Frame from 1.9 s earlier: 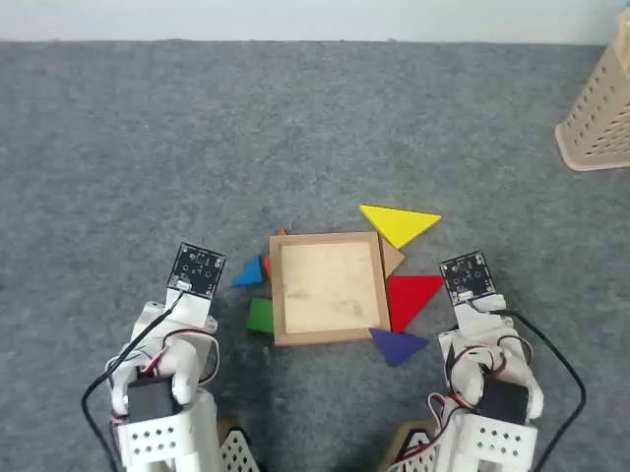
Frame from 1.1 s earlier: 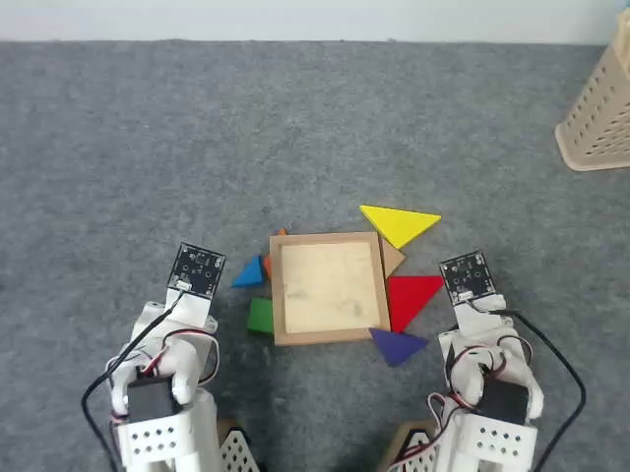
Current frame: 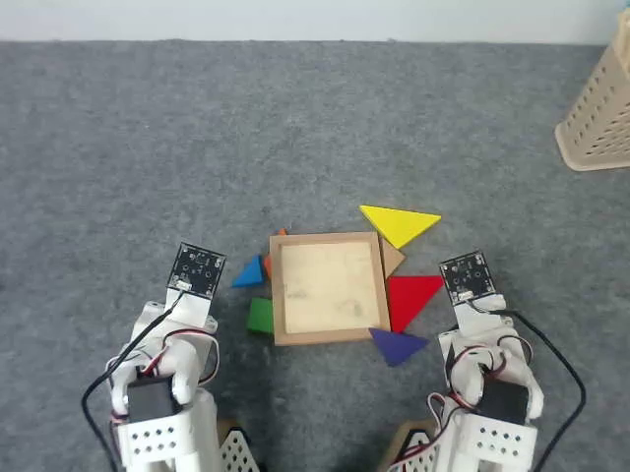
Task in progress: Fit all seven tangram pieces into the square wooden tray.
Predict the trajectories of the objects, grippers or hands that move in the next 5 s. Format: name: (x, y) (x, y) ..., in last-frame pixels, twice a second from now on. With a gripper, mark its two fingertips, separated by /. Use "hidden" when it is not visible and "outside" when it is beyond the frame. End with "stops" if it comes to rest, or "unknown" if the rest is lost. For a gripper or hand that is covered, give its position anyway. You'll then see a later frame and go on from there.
right gripper: (467, 317)/(474, 315) (467, 317)/(474, 315) (467, 317)/(474, 315) (467, 317)/(474, 315) (467, 317)/(474, 315) (467, 317)/(474, 315) (468, 308)/(476, 306) (470, 297)/(478, 295) (443, 290)/(451, 288) (408, 283)/(416, 281) (399, 299)/(407, 297)

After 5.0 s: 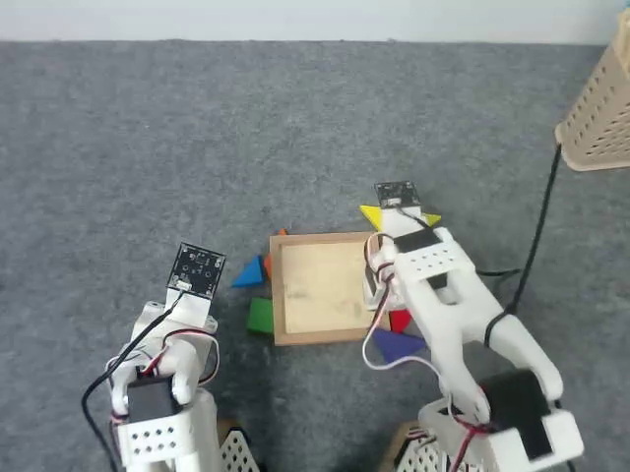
large red triangle: (411, 296) (434, 275) (438, 268) (441, 266) (443, 266) (447, 265) (455, 264) (457, 264) (457, 262) (457, 258) (445, 251)
right gripper: (399, 299)/(407, 297) (426, 275)/(434, 272) (425, 252)/(434, 251) (423, 248)/(440, 253) (422, 249)/(447, 262) (424, 249)/(455, 270) (433, 247)/(462, 271) (437, 246)/(462, 270) (439, 246)/(462, 269) (438, 245)/(465, 262) (426, 242)/(456, 251)

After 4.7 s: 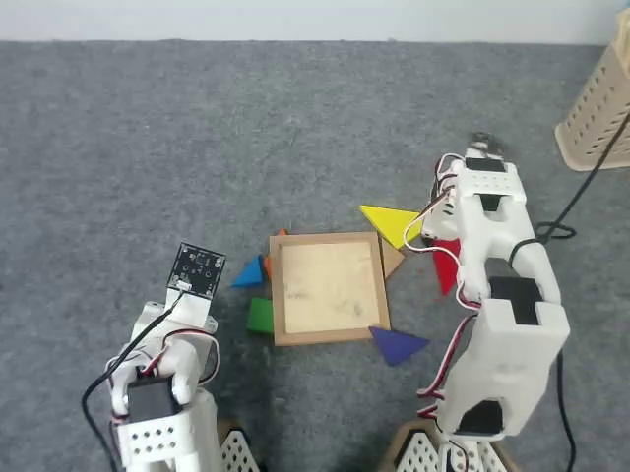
large red triangle: (456, 256) (437, 248) (419, 240) (407, 232) (416, 232) (409, 233) hidden hidden hidden (325, 255) (324, 261)
large yellow triangle: (399, 223) (385, 215) (371, 208) (360, 202) (360, 202) (360, 202) (360, 202) (360, 202) (360, 202) hidden (360, 202)
right gripper: (438, 245)/(467, 258) (418, 240)/(449, 246) (398, 235)/(431, 234) (383, 231)/(419, 225) (390, 231)/(427, 226) (389, 231)/(421, 221) (363, 251)/(381, 230) (332, 279)/(336, 247) (331, 267)/(343, 239) (326, 251)/(350, 231) (318, 254)/(341, 235)

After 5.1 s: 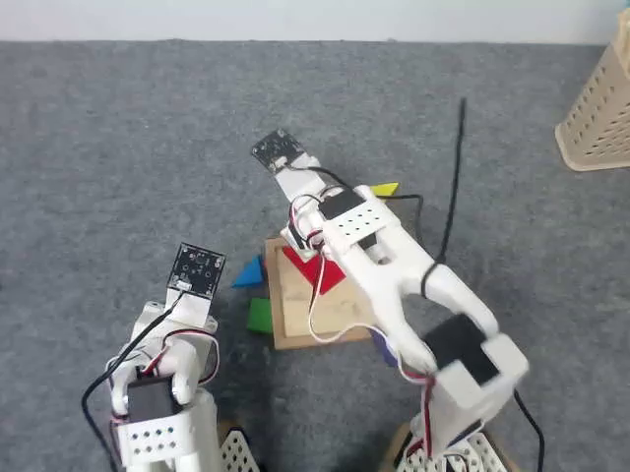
large yellow triangle: (360, 202) (360, 202) (360, 202) (360, 202) (369, 201) (390, 199) (420, 199) (429, 204) (429, 209) (403, 224) (351, 258)
right gripper: (316, 255)/(339, 236) (330, 257)/(353, 241) (344, 248)/(367, 235) (352, 211)/(377, 194) (361, 220)/(383, 194) (379, 211)/(399, 188) (402, 202)/(426, 184) (409, 208)/(434, 192) (409, 212)/(434, 197) (382, 223)/(410, 210) (330, 259)/(358, 247)

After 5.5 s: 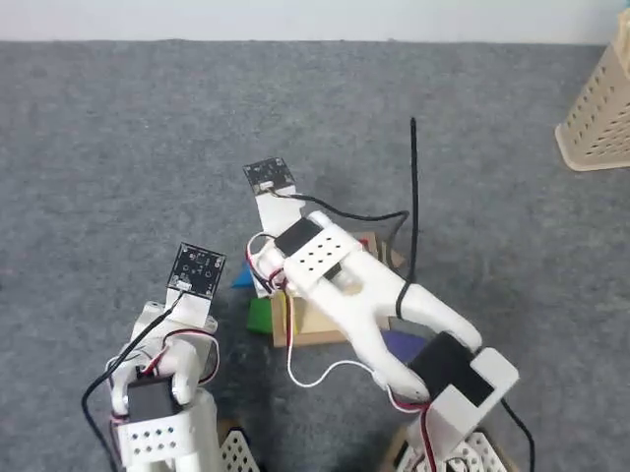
large red triangle: (326, 256) (326, 256) (330, 256) (335, 257) (338, 258) (338, 258) (338, 258) (358, 252) (365, 250) (354, 246) (343, 241)
large yellow triangle: (305, 289) (312, 289) (312, 289) (312, 289) (312, 289) (312, 289) (312, 289) (332, 284) (339, 281) (331, 279) (322, 276)
square wooden tray: (328, 289) (328, 289) (332, 290) (336, 291) (339, 291) (339, 291) (339, 291) (358, 284) (365, 281) (360, 277) (351, 271)
right gripper: (287, 292)/(317, 281) (286, 292)/(321, 280) (297, 288)/(327, 278) (307, 284)/(332, 275) (327, 279)/(348, 272) (361, 274)/(379, 268) (377, 277)/(394, 272) (413, 272)/(428, 269) (391, 273)/(406, 269) (351, 270)/(366, 264) (373, 257)/(387, 252)

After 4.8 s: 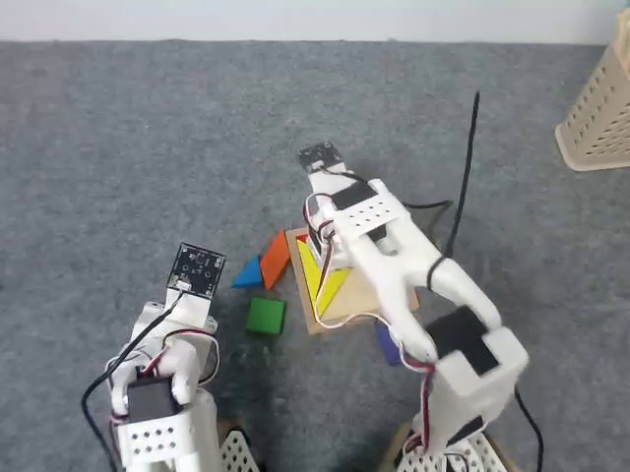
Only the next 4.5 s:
orange parallelogram: (276, 260) (276, 260) (276, 260) (276, 260) (276, 260) (270, 264) (264, 269) (260, 270) stops
small blue triangle: (250, 274) (250, 274) (250, 274) (250, 274) (250, 274) (242, 274) (234, 274) (224, 270) hidden hidden
left gripper: (189, 307)/(197, 309) (189, 307)/(197, 309) (181, 280)/(189, 284) (198, 260)/(206, 265) (254, 250)/(262, 255) (252, 252)/(262, 258) (251, 255)/(263, 262) (244, 242)/(265, 252) (240, 250)/(265, 264) (244, 261)/(265, 275)
right gripper: (340, 265)/(354, 259) (422, 245)/(437, 241) (453, 295)/(466, 291) (471, 325)/(483, 322) stops

